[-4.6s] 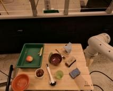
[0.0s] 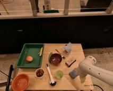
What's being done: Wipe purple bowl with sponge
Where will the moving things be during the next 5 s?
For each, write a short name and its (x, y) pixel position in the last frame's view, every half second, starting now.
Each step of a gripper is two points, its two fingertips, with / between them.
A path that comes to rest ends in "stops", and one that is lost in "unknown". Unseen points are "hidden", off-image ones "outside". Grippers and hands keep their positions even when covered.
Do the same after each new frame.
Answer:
blue sponge: (75, 73) (75, 73) (75, 73) (75, 73) (75, 73) (74, 72) (73, 71) (73, 71) (72, 70) (72, 69) (71, 68)
robot's right gripper: (81, 82)/(74, 70) (81, 82)/(74, 70) (80, 82)/(74, 70) (80, 81)/(73, 69) (80, 80)/(73, 69) (78, 80)/(72, 71) (76, 77)/(74, 74) (77, 75)/(76, 75) (78, 75)/(77, 74) (75, 71)/(75, 71) (73, 68)/(72, 68)

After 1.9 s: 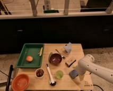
blue sponge: (75, 73) (74, 72) (74, 72) (73, 71) (73, 70) (72, 69) (71, 68) (70, 67) (69, 66) (67, 65) (66, 63)
robot's right gripper: (80, 80)/(73, 69) (79, 80)/(72, 70) (76, 77)/(74, 74) (76, 76)/(76, 75) (78, 75)/(77, 74) (76, 72)/(75, 71) (73, 69)/(73, 68) (71, 67)/(71, 66) (69, 64)/(68, 63) (68, 61)/(67, 61) (66, 59)/(66, 59)

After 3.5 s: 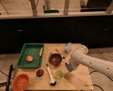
blue sponge: (70, 67) (69, 66) (67, 65) (66, 63) (64, 62) (63, 60) (61, 59) (60, 58) (58, 56) (58, 56) (57, 56)
robot's right gripper: (71, 67)/(71, 66) (69, 64)/(68, 63) (68, 61)/(67, 61) (66, 59)/(66, 59) (64, 58)/(64, 57) (63, 56)/(63, 56) (62, 56)/(61, 55) (60, 56)/(60, 55) (59, 55)/(59, 55) (58, 55)/(58, 55) (58, 56)/(58, 55)

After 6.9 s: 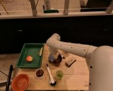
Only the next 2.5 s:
blue sponge: (52, 57) (53, 61) (58, 61) (55, 60) (51, 60) (49, 60)
robot's right gripper: (52, 57)/(52, 57) (53, 61)/(52, 60) (59, 60)/(58, 59) (57, 56)/(57, 55) (51, 56)/(51, 56) (51, 60)/(50, 59)

